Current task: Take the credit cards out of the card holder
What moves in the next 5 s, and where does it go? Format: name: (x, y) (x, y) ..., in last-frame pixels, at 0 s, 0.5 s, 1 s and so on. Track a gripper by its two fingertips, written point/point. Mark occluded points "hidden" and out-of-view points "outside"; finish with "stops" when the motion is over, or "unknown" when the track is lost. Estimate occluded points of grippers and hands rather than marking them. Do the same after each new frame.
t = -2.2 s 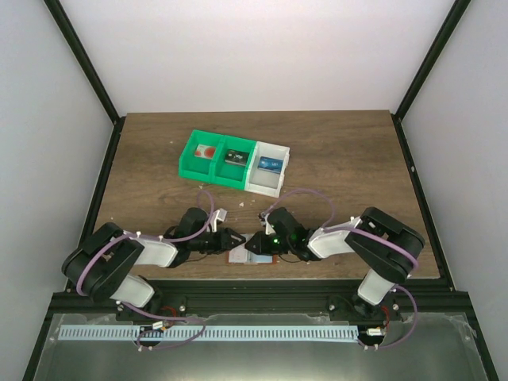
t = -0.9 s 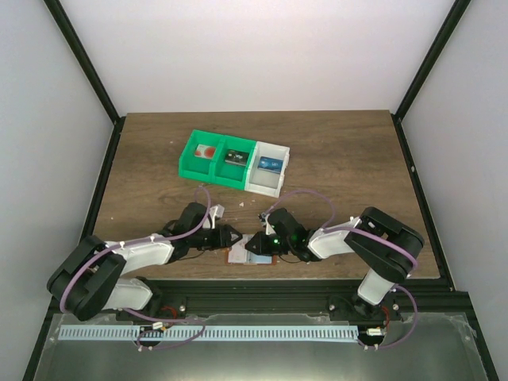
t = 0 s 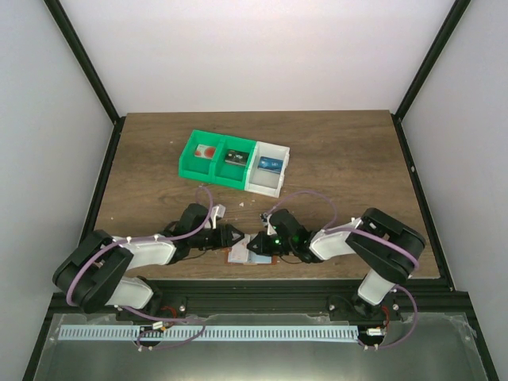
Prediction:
pink floral credit card: (240, 248) (242, 248) (251, 248) (259, 242) (265, 225) (263, 206) (259, 201) (255, 203) (254, 204) (255, 204) (248, 195)
robot's left gripper: (234, 238)/(244, 236) (235, 238)/(245, 235) (235, 237)/(245, 235) (233, 236)/(245, 233) (236, 223)/(245, 218) (239, 224)/(240, 217) (243, 219)/(241, 213) (246, 216)/(245, 213) (247, 217)/(247, 216) (246, 214)/(245, 213) (244, 211)/(244, 211)
robot's right gripper: (248, 247)/(248, 247) (250, 247)/(250, 247) (258, 247)/(258, 247) (267, 244)/(267, 244) (273, 226)/(273, 226) (274, 209)/(274, 209) (262, 205)/(262, 205) stops

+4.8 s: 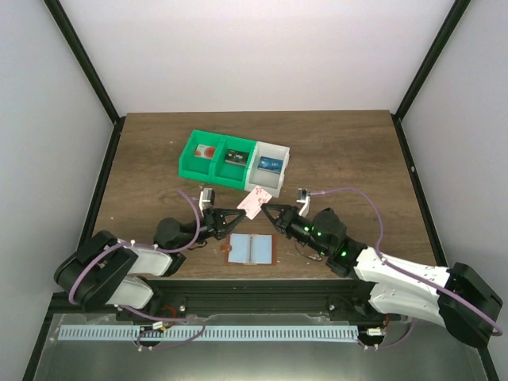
pink floral credit card: (254, 202) (236, 180) (216, 166) (227, 189) (241, 210) (243, 211) (241, 207) (238, 191) (233, 188) (227, 184) (203, 164)
robot's left gripper: (245, 211)/(245, 211) (237, 202)/(237, 202) (198, 168)/(198, 168) (217, 197)/(217, 197) (229, 216)/(229, 216) (229, 216)/(229, 216) (219, 199)/(222, 198) (218, 198)/(219, 194) (217, 194)/(217, 194) (218, 193)/(218, 193) (187, 165)/(187, 165)
robot's right gripper: (262, 206)/(262, 206) (267, 209)/(271, 214) (276, 214)/(287, 217) (267, 196)/(280, 189) (256, 208)/(260, 205) (255, 209)/(255, 209) (253, 208)/(253, 208) (250, 194)/(250, 194) (244, 196)/(244, 196) (243, 197)/(243, 202) (257, 199)/(259, 208)

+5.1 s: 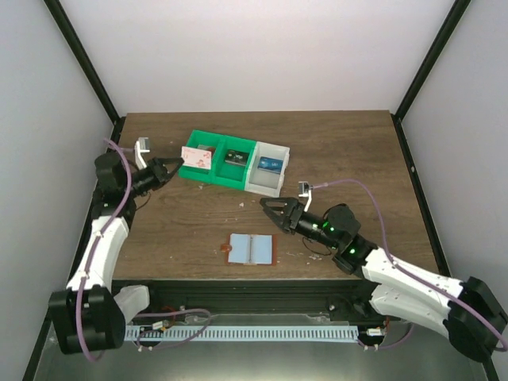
pink floral credit card: (196, 158) (190, 148) (197, 158) (202, 161) (202, 162) (201, 165) stops
robot's left gripper: (182, 160)/(182, 160) (178, 147)/(178, 147) (188, 155)/(188, 155) (193, 157)/(193, 157) (190, 160)/(196, 157) (182, 150)/(194, 145) (208, 195)/(217, 193) (225, 232)/(232, 229) (228, 242)/(234, 237) (234, 240)/(240, 236) (242, 237)/(248, 233)
robot's right gripper: (261, 201)/(264, 208) (269, 206)/(276, 212) (265, 208)/(273, 215) (261, 209)/(270, 218) (259, 209)/(268, 218) (259, 215)/(273, 223) (259, 237)/(269, 239) (240, 244)/(247, 244) (243, 248)/(245, 248) (245, 248)/(246, 248) (249, 248)/(253, 248)

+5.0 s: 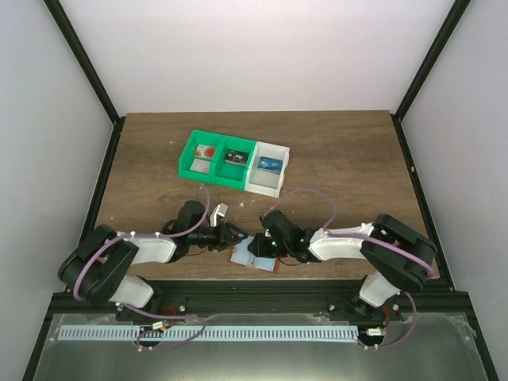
robot's left gripper: (242, 239)/(248, 235) (236, 242)/(244, 238) (233, 241)/(245, 235) (231, 241)/(242, 235) (227, 240)/(240, 235) (235, 244)/(244, 239) (242, 242)/(242, 242) (246, 246)/(247, 245) stops
robot's right gripper: (248, 248)/(252, 249) (248, 249)/(255, 250) (250, 248)/(250, 248) (247, 250)/(247, 250) (247, 250)/(247, 250) (246, 250)/(246, 250) (247, 249)/(247, 249) (246, 249)/(246, 249) (245, 249)/(246, 249) (252, 239)/(258, 239) (257, 235)/(264, 235)

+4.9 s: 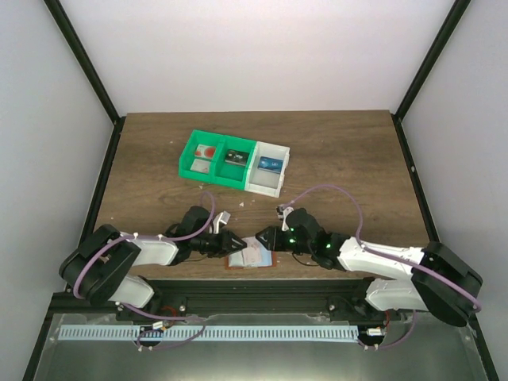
robot's right gripper: (257, 235)/(264, 236) (256, 242)/(262, 242) (256, 246)/(262, 247) (259, 246)/(265, 246) (259, 246)/(264, 247) stops

